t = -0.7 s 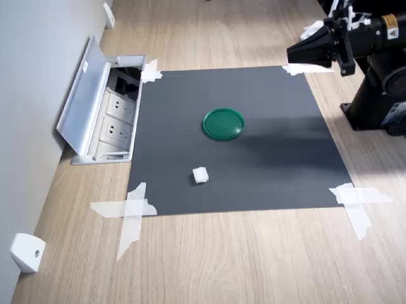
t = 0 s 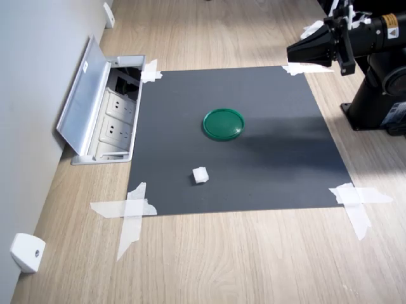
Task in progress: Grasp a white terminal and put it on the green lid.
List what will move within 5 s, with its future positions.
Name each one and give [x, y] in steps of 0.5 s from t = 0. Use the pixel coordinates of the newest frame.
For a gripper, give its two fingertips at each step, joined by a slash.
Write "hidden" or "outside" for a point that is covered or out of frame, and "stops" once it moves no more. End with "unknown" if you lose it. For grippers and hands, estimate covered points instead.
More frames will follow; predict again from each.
black robot gripper: [289, 60]/[287, 51] [287, 59]/[286, 50] [284, 58]/[282, 49] [287, 59]/[283, 52] [270, 72]/[261, 60] [246, 98]/[231, 81] [222, 152]/[205, 129] [208, 179]/[198, 153] [207, 188]/[198, 161] [205, 191]/[198, 164] [204, 187]/[199, 167]

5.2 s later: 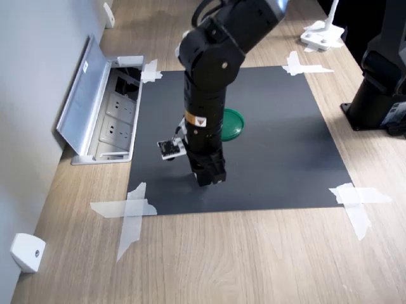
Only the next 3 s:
white terminal block: [202, 175] [203, 130] [231, 114] [229, 116] [228, 119] stops
black robot gripper: [204, 184]/[200, 170] [206, 139]/[202, 125] [234, 122]/[230, 110] [232, 123]/[227, 111] [228, 122]/[222, 111] [212, 101]/[207, 92] [202, 88]/[197, 80]

